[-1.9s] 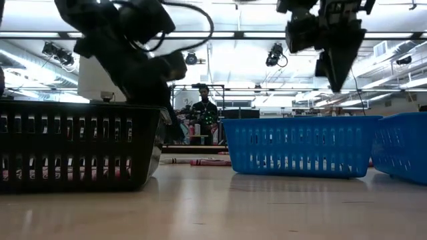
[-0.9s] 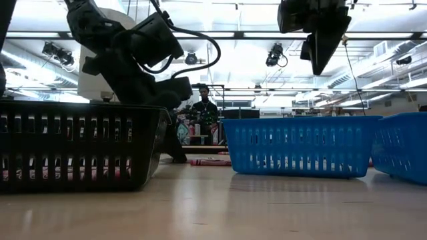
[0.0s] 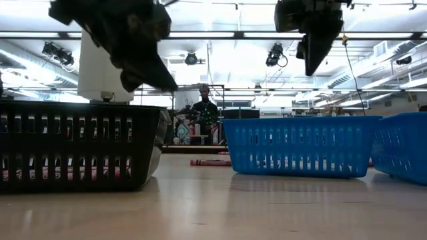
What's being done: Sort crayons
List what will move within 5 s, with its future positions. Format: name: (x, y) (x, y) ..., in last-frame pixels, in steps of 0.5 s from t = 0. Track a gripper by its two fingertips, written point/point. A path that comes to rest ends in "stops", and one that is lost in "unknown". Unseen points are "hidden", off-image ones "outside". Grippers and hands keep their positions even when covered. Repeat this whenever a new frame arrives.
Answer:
white crayon: (175, 89) (135, 38) (143, 39) hidden hidden hidden hidden hidden hidden hidden hidden
red crayon: (218, 161) (218, 161) (218, 161) (218, 161) (218, 161) (218, 161) (218, 161) (218, 161) (218, 161) (220, 132) (225, 74)
robot's left gripper: (175, 89)/(175, 88) (132, 36)/(131, 35) (126, 35)/(126, 34) (202, 75)/(202, 75) (277, 103)/(278, 101) (231, 109)/(231, 105) (214, 135)/(213, 134) (207, 154)/(205, 154) (203, 167)/(203, 167) (210, 136)/(210, 136) (211, 71)/(211, 70)
robot's right gripper: (312, 68)/(309, 75) (286, 61)/(285, 68) (283, 59)/(282, 67) (321, 84)/(322, 85) (322, 80)/(322, 82) (309, 72)/(311, 75) (300, 67)/(302, 71) stops

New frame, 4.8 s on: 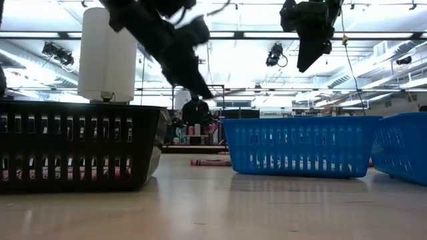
red crayon: (223, 95) (229, 42) (232, 30) (235, 28) (236, 27) (210, 31) (143, 60) (101, 107) (87, 132) hidden hidden
robot's left gripper: (211, 97)/(211, 97) (217, 41)/(217, 41) (220, 32)/(220, 31) (222, 34)/(222, 34) (223, 34)/(223, 33) (220, 35)/(220, 34) (79, 59)/(78, 58) (65, 115)/(64, 114) (112, 102)/(103, 85) (190, 120)/(192, 113) (206, 152)/(205, 153)
robot's right gripper: (299, 68)/(301, 72) (288, 64)/(291, 68) (302, 68)/(305, 72) (301, 66)/(304, 70) (302, 64)/(305, 69) (302, 64)/(305, 69) (302, 61)/(304, 66) (294, 58)/(296, 63) (290, 57)/(291, 62) stops

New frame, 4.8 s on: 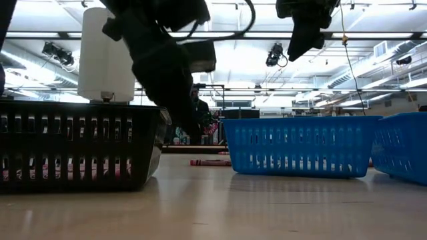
red crayon: (214, 163) (214, 163) (214, 163) (209, 155) (197, 113) (151, 115) (96, 127) (83, 142) hidden hidden hidden
black plastic basket: (79, 146) (79, 137) (80, 147) stops
robot's left gripper: (198, 138)/(198, 137) (210, 155)/(210, 157) (205, 165)/(205, 165) (196, 162)/(196, 162) (189, 110)/(189, 110) (111, 73)/(110, 72) (70, 125)/(68, 124) (84, 138)/(79, 135) (106, 106)/(103, 94) (155, 78)/(159, 70) (160, 62)/(164, 52)
robot's right gripper: (290, 55)/(291, 61) (290, 55)/(291, 61) (290, 55)/(291, 60) (290, 55)/(291, 60) (283, 54)/(285, 59) (278, 52)/(280, 57) (292, 78)/(293, 82) (307, 104)/(307, 108) (302, 118)/(297, 121) (294, 154)/(289, 154) (292, 161)/(289, 161)

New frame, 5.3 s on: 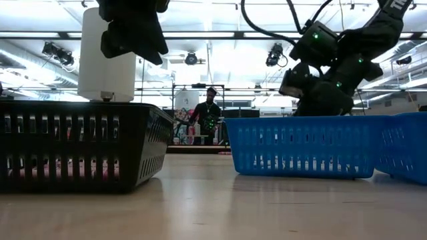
dark pink crayon: hidden hidden hidden hidden (278, 107) hidden hidden hidden hidden (183, 4) (104, 11)
robot's left gripper: (159, 63)/(164, 53) (160, 63)/(164, 53) (159, 63)/(164, 54) (159, 63)/(163, 54) (183, 59)/(187, 50) (228, 25)/(233, 14) (246, 4)/outside outside outside (184, 15)/(184, 13) (95, 41)/(94, 39)
robot's right gripper: (286, 149)/(284, 150) (290, 156)/(289, 155) (295, 167)/(293, 166) (295, 160)/(295, 160) (252, 66)/(252, 67) outside outside outside outside outside/(248, 13) (245, 5)/(246, 19)

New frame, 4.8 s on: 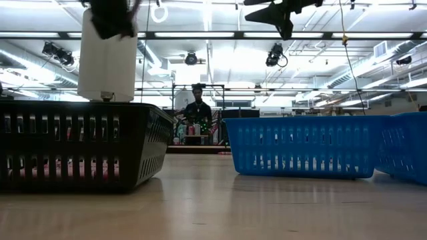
dark pink crayon: (134, 9) (60, 13) hidden hidden hidden hidden hidden hidden hidden hidden hidden
robot's left gripper: (134, 33)/(134, 32) (53, 33)/(51, 31) outside outside outside outside (49, 87)/(48, 74) (55, 80)/(55, 68) (23, 46)/(22, 28) (15, 40)/(14, 21) (6, 38)/(2, 17)
robot's right gripper: (245, 5)/(246, 19) (245, 5)/(246, 19) (245, 5)/(246, 19) (245, 6)/(246, 20) (246, 12)/(248, 25) (273, 72)/(273, 79) (289, 138)/(288, 139) (287, 156)/(285, 156) (292, 166)/(290, 165) (281, 163)/(281, 163) (270, 145)/(270, 146)

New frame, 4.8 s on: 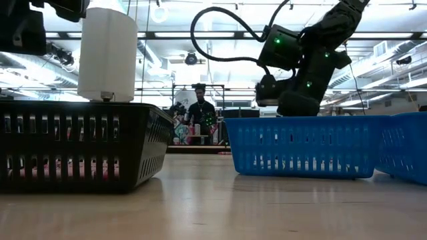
white crayon: hidden hidden hidden hidden (299, 49) (382, 75) hidden hidden hidden hidden hidden
robot's left gripper: (5, 37)/(0, 16) (6, 38)/(2, 17) (11, 30)/(6, 8) (12, 28)/(7, 5) (76, 5)/outside outside outside (153, 10)/outside (160, 16)/(163, 2) stops
robot's right gripper: (279, 161)/(279, 161) (255, 122)/(255, 123) (233, 87)/(234, 89) (217, 45)/(218, 49) (248, 52)/(250, 56) (422, 106)/(421, 107) outside (389, 103)/(381, 107) (392, 147)/(380, 147) (388, 164)/(376, 163) (391, 170)/(383, 169)

